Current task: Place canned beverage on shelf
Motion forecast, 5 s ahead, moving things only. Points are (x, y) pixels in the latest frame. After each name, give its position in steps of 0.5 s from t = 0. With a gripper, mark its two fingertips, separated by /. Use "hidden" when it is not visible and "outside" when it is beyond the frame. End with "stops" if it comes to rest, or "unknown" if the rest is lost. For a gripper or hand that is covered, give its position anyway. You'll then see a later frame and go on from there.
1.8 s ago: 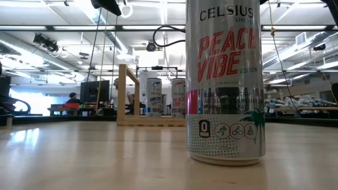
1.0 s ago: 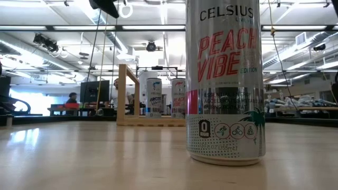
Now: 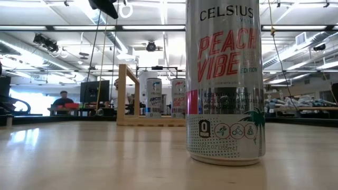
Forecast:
Celsius Peach Vibe can: (224, 77) (224, 77) (224, 77) (218, 74) (202, 68) (186, 62) (179, 66) (179, 76) (180, 83) (181, 91) (182, 96)
robot's left gripper: (117, 19)/(115, 5) (117, 19)/(115, 5) (112, 15)/outside (108, 9)/outside (110, 7)/outside (110, 7)/outside (110, 7)/outside (108, 9)/outside (110, 10)/outside stops
robot's right gripper: outside/(205, 5) outside outside/(209, 0) outside/(215, 20) outside/(211, 35) (182, 13)/(189, 40) (168, 40)/(173, 48) (174, 59)/(177, 63) (178, 71)/(179, 75) (175, 72)/(176, 76) (176, 78)/(176, 82)

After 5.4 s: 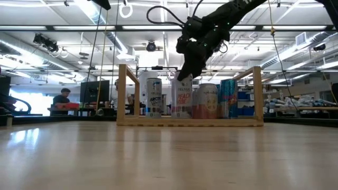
robot's left gripper: (110, 10)/outside (110, 10)/outside (110, 10)/outside (106, 16)/(101, 3) (87, 9)/outside outside outside outside outside outside outside
robot's right gripper: (178, 79)/(179, 83) (174, 75)/(175, 81) (174, 77)/(176, 81) (175, 52)/(177, 59) (186, 30)/(186, 39) (193, 37)/(193, 47) (197, 40)/(196, 49) (196, 34)/(194, 45) (197, 25)/(192, 39) stops

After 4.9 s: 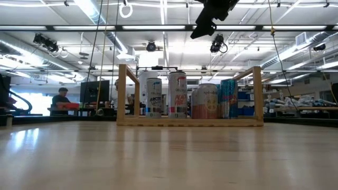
Celsius Arctic Vibe can: hidden hidden hidden (4, 63) (40, 69) (85, 77) (125, 83) (136, 81) (147, 63) (142, 81) (145, 96)
robot's left gripper: outside outside outside outside (60, 45)/(60, 34) (99, 59)/(101, 51) (121, 64)/(123, 56) (131, 63)/(132, 55) (141, 48)/(143, 41) (140, 65)/(140, 60) (145, 79)/(144, 76)
robot's right gripper: (197, 23)/(192, 37) (197, 23)/(192, 37) (197, 24)/(192, 38) (197, 24)/(192, 38) (199, 25)/(196, 36) (202, 33)/(199, 43) (203, 38)/(201, 46) (203, 41)/(202, 48) stops

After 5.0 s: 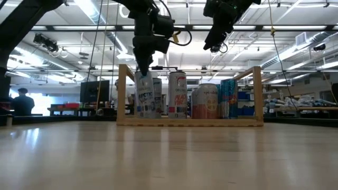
Celsius Arctic Vibe can: (145, 96) (148, 96) (149, 97) (148, 97) (148, 97) (148, 97) (148, 97) (148, 97) (152, 93) stops
robot's left gripper: (145, 79)/(144, 76) (148, 80)/(147, 77) (149, 80)/(147, 78) (151, 80)/(150, 78) (150, 80)/(149, 78) (150, 80)/(149, 78) (153, 79)/(151, 78) (152, 79)/(150, 78) (154, 74)/(153, 72) (154, 76)/(153, 74) (155, 78)/(154, 77)

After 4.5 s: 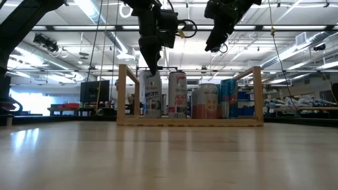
robot's left gripper: (154, 76)/(153, 74) (155, 78)/(154, 77) (153, 79)/(152, 77) (155, 79)/(154, 77) (160, 61)/(160, 58) (157, 39)/(159, 35) (150, 41)/(152, 36) stops
robot's right gripper: (206, 43)/(205, 50) (208, 44)/(206, 51) (208, 44)/(206, 51) (208, 44)/(206, 51) (208, 44)/(206, 51) (194, 49)/(191, 53) (185, 68)/(183, 72) (175, 66)/(181, 69) (178, 64)/(178, 68) (179, 69)/(177, 73) (177, 73)/(175, 76)

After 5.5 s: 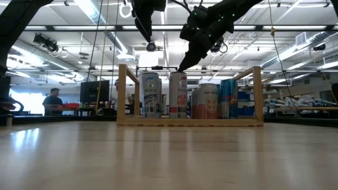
robot's right gripper: (180, 66)/(178, 70) (178, 72)/(176, 76) (180, 68)/(179, 71) (184, 71)/(183, 74) (181, 75)/(180, 79) (180, 78)/(181, 82) (176, 78)/(181, 80) (175, 77)/(185, 79) (176, 76)/(190, 78) (176, 77)/(190, 80) (171, 81)/(185, 84)

